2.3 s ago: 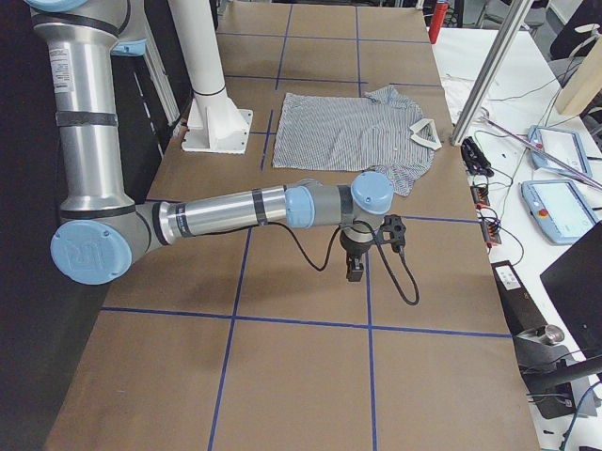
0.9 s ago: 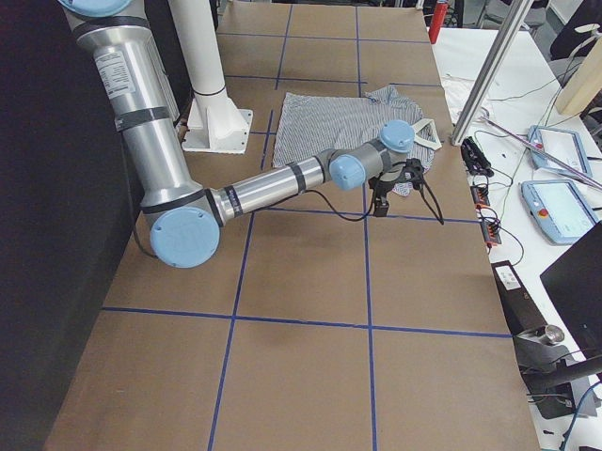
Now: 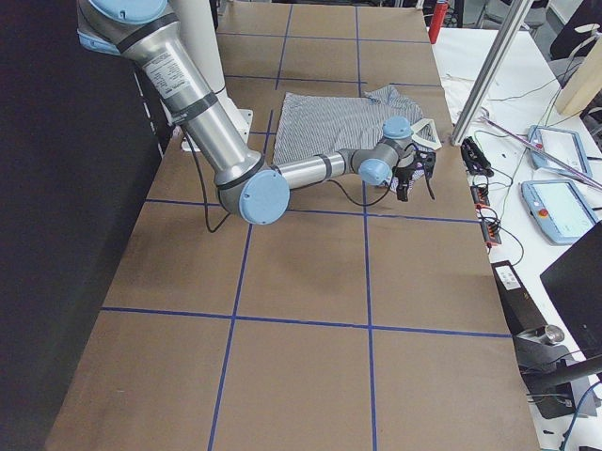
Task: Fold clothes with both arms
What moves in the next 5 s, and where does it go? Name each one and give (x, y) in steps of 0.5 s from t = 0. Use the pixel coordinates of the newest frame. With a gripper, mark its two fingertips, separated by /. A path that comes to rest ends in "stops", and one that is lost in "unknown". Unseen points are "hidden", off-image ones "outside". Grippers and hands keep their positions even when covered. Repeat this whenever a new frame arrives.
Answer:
robot's left gripper: outside outside outside outside outside outside outside outside outside/(345, 0) (365, 24)/(361, 26) (378, 61)/(377, 67)
robot's right gripper: (409, 181)/(405, 201) (406, 182)/(403, 200) (405, 186)/(403, 200) (404, 191)/(403, 197) (405, 181)/(405, 181) (397, 158)/(397, 158) (397, 151)/(397, 151) (399, 149)/(399, 150) (401, 139)/(400, 149) (397, 121)/(395, 138) (385, 120)/(383, 139)

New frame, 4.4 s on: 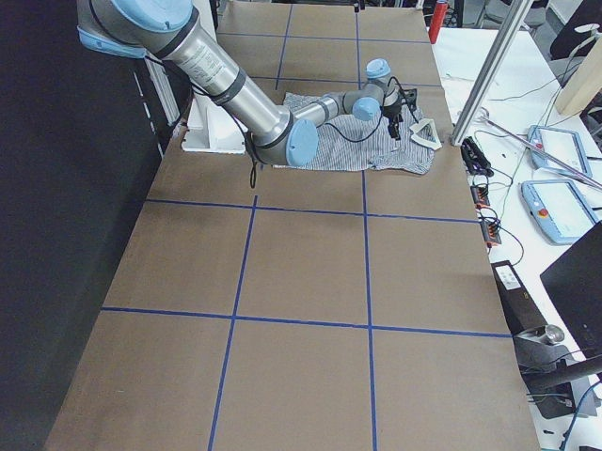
robot's left gripper: (361, 14)/(356, 17) (375, 54)/(374, 59) (386, 74)/(385, 81) (388, 82)/(387, 89) (388, 85)/(388, 90) (390, 87)/(389, 91) (390, 90)/(390, 90) (393, 89)/(393, 90) (387, 104)/(387, 104) (390, 110)/(390, 110) (391, 109)/(391, 109)
robot's right gripper: (400, 123)/(398, 140) (388, 119)/(386, 138) (380, 121)/(378, 141) stops

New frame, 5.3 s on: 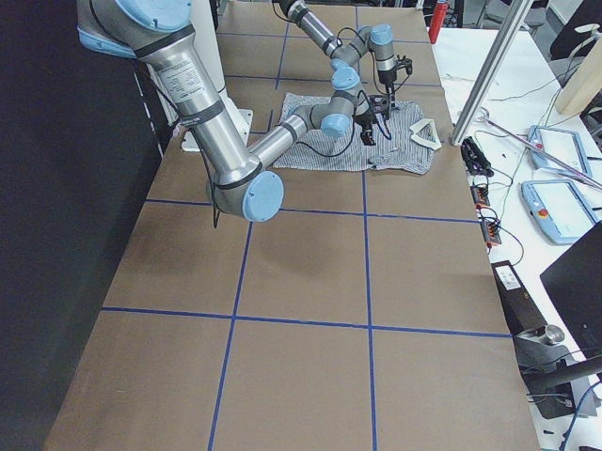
robot's left gripper: (392, 108)/(392, 109) (379, 93)/(378, 98) (365, 82)/(364, 86) (364, 83)/(363, 86) (363, 83)/(363, 87) (363, 83)/(363, 86) (344, 78)/(345, 81) (303, 90)/(305, 94) (287, 95)/(289, 99) (285, 97)/(286, 100) (279, 94)/(279, 95)
robot's right gripper: (374, 125)/(372, 145) (346, 129)/(340, 148) (300, 142)/(289, 158) (284, 154)/(271, 167) (279, 161)/(272, 168) (275, 163)/(275, 164) (274, 156)/(273, 156) stops

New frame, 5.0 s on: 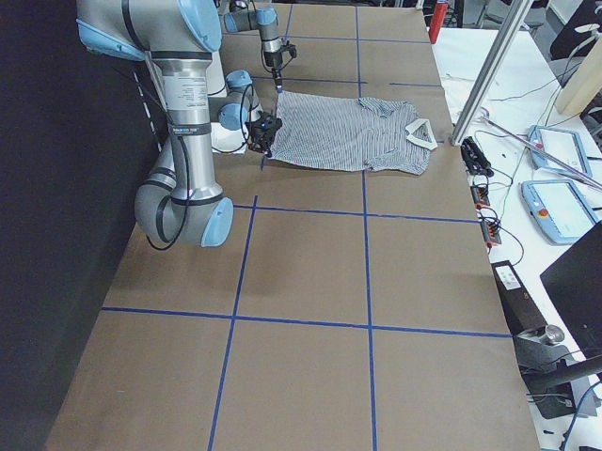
striped polo shirt: (350, 133) (349, 135) (349, 137) (357, 136) (365, 136) (370, 136) stops
robot's left gripper: (280, 95)/(280, 95) (263, 87)/(263, 88) (293, 86)/(293, 86) (351, 86)/(351, 86) (375, 87)/(375, 87) (380, 90)/(380, 90) (383, 94)/(383, 94) stops
robot's right gripper: (269, 157)/(269, 157) (257, 158)/(257, 158) (297, 150)/(296, 150) (353, 155)/(353, 155) (389, 161)/(389, 161) (403, 163)/(403, 163) (405, 166)/(405, 166) (405, 165)/(405, 165) (406, 161)/(404, 165) (395, 152)/(387, 165) (387, 154)/(377, 168)

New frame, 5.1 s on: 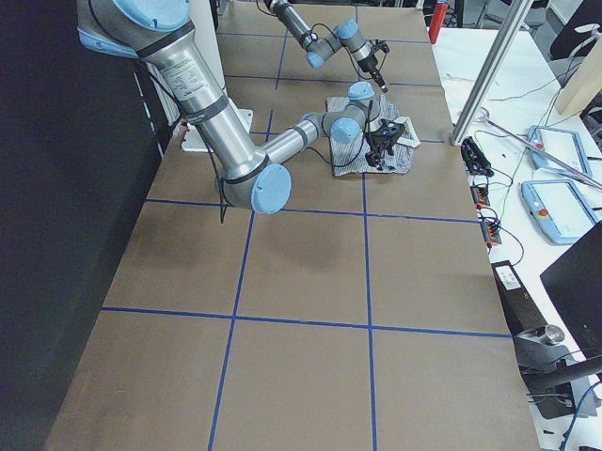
striped polo shirt: (371, 136) (371, 136) (371, 136) (371, 136) (371, 136) (371, 136) (363, 139) (335, 149) (307, 159) (286, 166) (286, 166)
robot's left gripper: (383, 91)/(385, 94) (382, 91)/(384, 94) (382, 91)/(384, 94) (382, 90)/(384, 93) (382, 89)/(384, 92) (382, 89)/(384, 91) (382, 88)/(384, 91) (382, 87)/(384, 89) (382, 84)/(384, 86) (369, 83)/(371, 84) (331, 89)/(334, 89)
robot's right gripper: (391, 156)/(381, 170) (410, 152)/(399, 165) (367, 149)/(357, 162) (347, 157)/(336, 168) (346, 165)/(336, 175) (345, 169)/(336, 177) (340, 172)/(340, 172) (315, 169)/(315, 169) (252, 159)/(252, 159) (232, 154)/(227, 159) (288, 144)/(271, 158)

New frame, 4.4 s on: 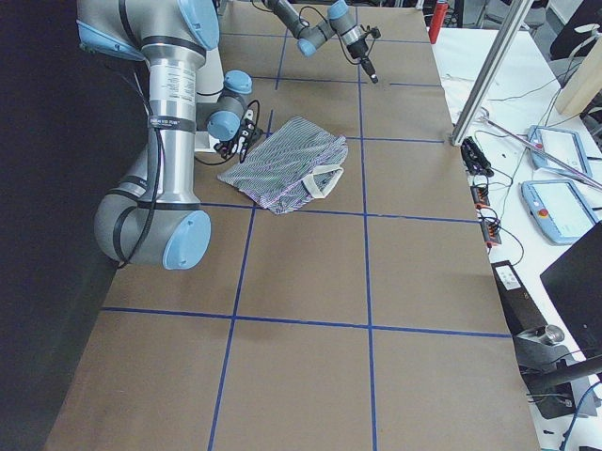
striped polo shirt: (286, 166) (286, 166) (286, 166) (286, 166) (286, 166) (286, 166) (288, 165) (294, 162) (300, 159) (331, 140) (346, 133)
robot's left gripper: (374, 83)/(376, 85) (343, 85)/(346, 85) (302, 104)/(305, 107) (292, 112)/(295, 116) (294, 116)/(297, 120) (295, 118)/(297, 121) (295, 118)/(297, 121) (296, 114)/(296, 114) (317, 103)/(318, 103) (373, 95)/(373, 96) (402, 97)/(403, 97)
robot's right gripper: (229, 155)/(226, 158) (271, 146)/(255, 159) (324, 142)/(308, 159) (336, 143)/(322, 161) (337, 144)/(322, 162) (337, 145)/(322, 162) (337, 145)/(322, 162) (337, 144)/(322, 162) (337, 145)/(322, 162) (337, 144)/(322, 162) (339, 139)/(325, 157)

